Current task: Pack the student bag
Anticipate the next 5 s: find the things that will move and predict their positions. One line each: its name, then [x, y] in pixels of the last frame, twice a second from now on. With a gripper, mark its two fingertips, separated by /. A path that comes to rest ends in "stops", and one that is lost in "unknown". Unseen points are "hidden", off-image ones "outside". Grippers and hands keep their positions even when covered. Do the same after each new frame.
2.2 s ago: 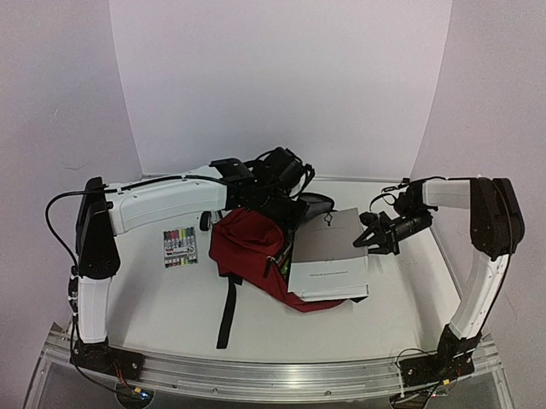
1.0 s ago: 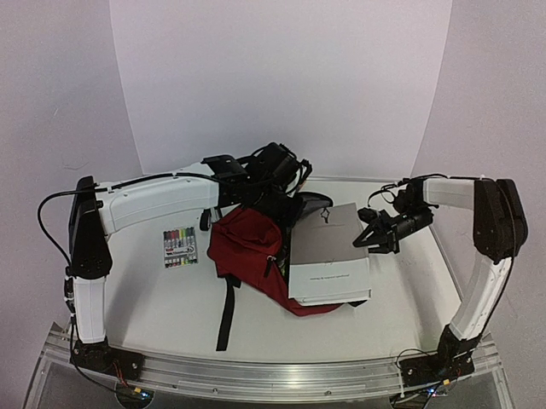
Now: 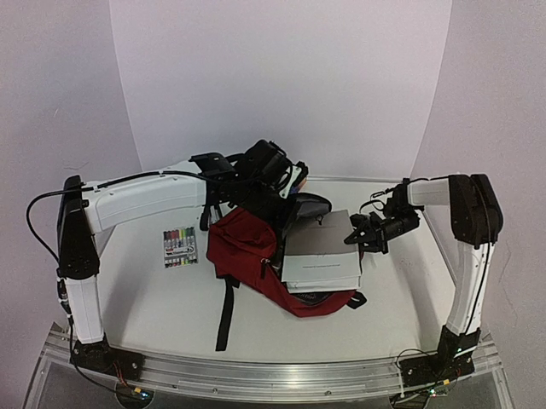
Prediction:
red backpack: [282, 255] [281, 252] [280, 248] [278, 245] [274, 242] [271, 241] [270, 249] [270, 254] stops
grey and white book: [321, 252] [317, 246] [313, 239] [306, 233] [292, 227] [283, 224] hidden hidden hidden hidden hidden
purple and green Treehouse book: [309, 269] [308, 266] [306, 264] [306, 259] [307, 251] [307, 247] [306, 251] [305, 255] stops
robot's left gripper: [294, 219]/[294, 219] [294, 216]/[294, 216] [291, 219]/[291, 219] [288, 214]/[288, 214] [291, 213]/[291, 213] [295, 215]/[295, 215] [292, 220]/[292, 220] [299, 232]/[299, 232] [295, 228]/[295, 228] stops
robot's right gripper: [347, 244]/[348, 248] [340, 227]/[341, 232] [335, 228]/[336, 232] [336, 226]/[338, 229] [324, 220]/[325, 224] [294, 222]/[295, 226] [298, 236]/[299, 240] [278, 242]/[280, 245] [291, 228]/[300, 243] [283, 244]/[287, 249] [272, 237]/[277, 244]

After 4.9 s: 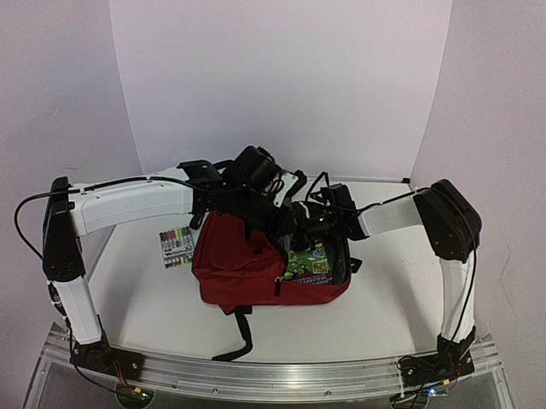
red backpack: [270, 257] [270, 257] [269, 260] [264, 268] stops
purple and green Treehouse book: [305, 259] [304, 259] [302, 263] [299, 276] stops
robot's left gripper: [294, 230]/[294, 230] [283, 234]/[283, 234] [264, 256]/[264, 256] [243, 265]/[253, 267] [214, 169]/[246, 161] [221, 181]/[243, 173] [236, 195]/[251, 189] [254, 187]/[258, 185] [255, 193]/[261, 190] [259, 188]/[260, 187] [265, 165]/[266, 164]
robot's right gripper: [272, 236]/[275, 242] [279, 233]/[291, 244] [322, 184]/[336, 191] [305, 208]/[321, 212] [301, 199]/[317, 203] [294, 197]/[310, 203] [290, 198]/[305, 204] [288, 194]/[300, 201] [288, 194]/[299, 201] [289, 194]/[302, 204] [303, 184]/[312, 200]

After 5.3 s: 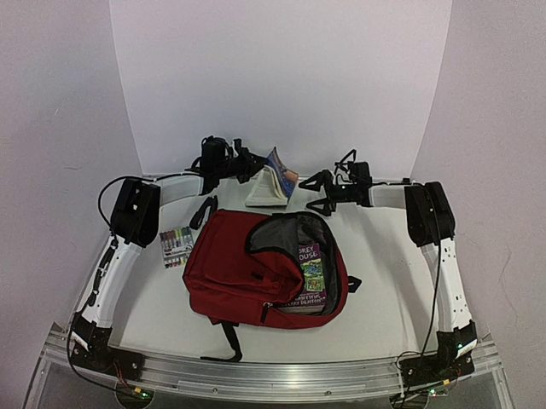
blue Jane Eyre book: [273, 181] [277, 184] [279, 185] [278, 184] [275, 182] [276, 152] [277, 141] [279, 141] [284, 145] [296, 158] [311, 171]
robot's left gripper: [266, 161]/[266, 160] [275, 158]/[275, 157] [279, 158]/[279, 157] [277, 156]/[277, 155] [256, 153]/[267, 131] [244, 157]/[263, 141] [260, 158]/[269, 138] [265, 135]/[266, 124] [271, 141]/[271, 136] [285, 154]/[285, 148] [296, 172]/[298, 166]
robot's right gripper: [301, 186]/[308, 205] [294, 178]/[296, 200] [292, 182]/[292, 201] [291, 185]/[291, 188] [292, 182]/[292, 187] [295, 145]/[294, 150] [301, 117]/[299, 122] [300, 122]/[298, 127] [305, 127]/[297, 145] [303, 139]/[303, 160] [311, 170]/[315, 180]

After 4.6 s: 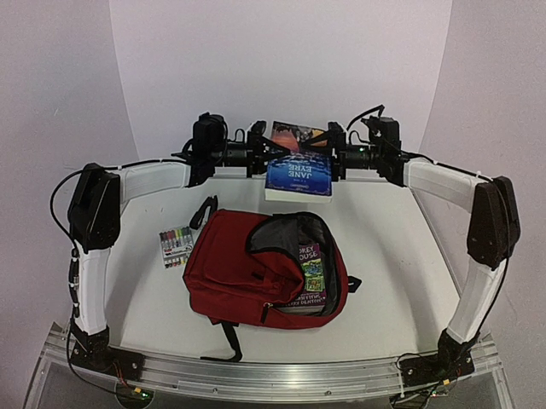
blue Jane Eyre book: [299, 162] [315, 174] [337, 190] [353, 221] [354, 242] [354, 246] [353, 242] [353, 239] [345, 235] [323, 236] [304, 256]
robot's left gripper: [287, 158]/[288, 152] [300, 170]/[302, 164] [285, 192]/[305, 176] [291, 232]/[321, 240] [254, 269]/[270, 278] [277, 232]/[308, 241] [221, 259]/[254, 251] [247, 266]/[271, 257] [260, 248]/[260, 248] [239, 210]/[239, 210] [236, 206]/[237, 206]
robot's right gripper: [302, 147]/[305, 166] [317, 168]/[319, 172] [343, 183]/[345, 188] [357, 219]/[358, 225] [356, 232]/[358, 237] [356, 239]/[358, 244] [356, 237]/[358, 241] [354, 229]/[356, 233] [353, 226]/[355, 231] [326, 224]/[327, 229] [317, 263]/[320, 267]

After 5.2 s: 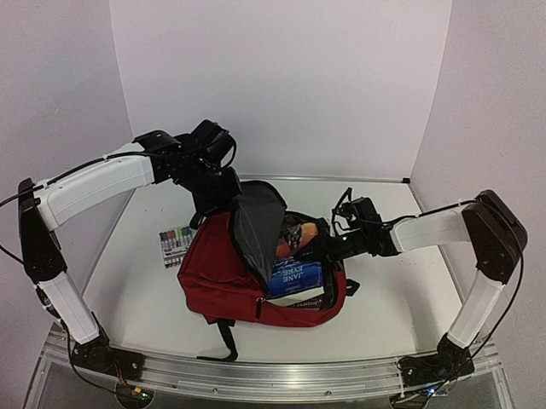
red backpack: [260, 263] [258, 262] [258, 262] [261, 262] [265, 264] [272, 268] [278, 266] [291, 251] [299, 239] stops
blue Jane Eyre book: [296, 263] [297, 269] [295, 271] [296, 270] [300, 270] [307, 272] [309, 271] [318, 263] [324, 253] stops
purple and green Treehouse book: [296, 278] [294, 277] hidden hidden hidden [305, 279] [305, 279] hidden [318, 258] stops
robot's left gripper: [236, 207]/[236, 206] [235, 206]/[235, 205] [234, 207]/[235, 207] [232, 218]/[233, 218] [279, 214]/[280, 213] [224, 252]/[255, 245] [200, 292]/[226, 287] [231, 244]/[246, 239] [239, 188]/[261, 177] [279, 212]/[294, 208] [317, 227]/[323, 227]
robot's right gripper: [297, 257]/[301, 261] [301, 238]/[321, 247] [322, 250]/[343, 253] [332, 267]/[335, 268] [345, 236]/[345, 236] [348, 255]/[348, 255] [359, 264]/[359, 264] [361, 265]/[361, 265] [350, 227]/[361, 241] [359, 197]/[377, 206] [356, 179]/[370, 185]

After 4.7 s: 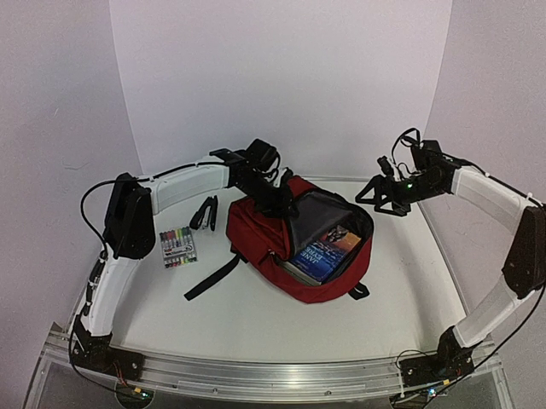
robot's left gripper: [290, 217]/[298, 216] [323, 235]/[331, 236] [312, 258]/[333, 262] [294, 236]/[315, 235] [260, 243]/[287, 240] [263, 243]/[290, 244] [257, 250]/[283, 253] [251, 257]/[271, 263] [258, 261]/[268, 268] [275, 280]/[275, 280] [287, 293]/[287, 294]
robot's right gripper: [357, 199]/[374, 208] [356, 174]/[368, 178] [356, 191]/[366, 192] [344, 236]/[348, 234] [333, 238]/[338, 236] [361, 239]/[363, 236] [347, 261]/[352, 256] [325, 219]/[332, 213] [295, 222]/[302, 219] [290, 232]/[296, 230] [285, 229]/[291, 228]

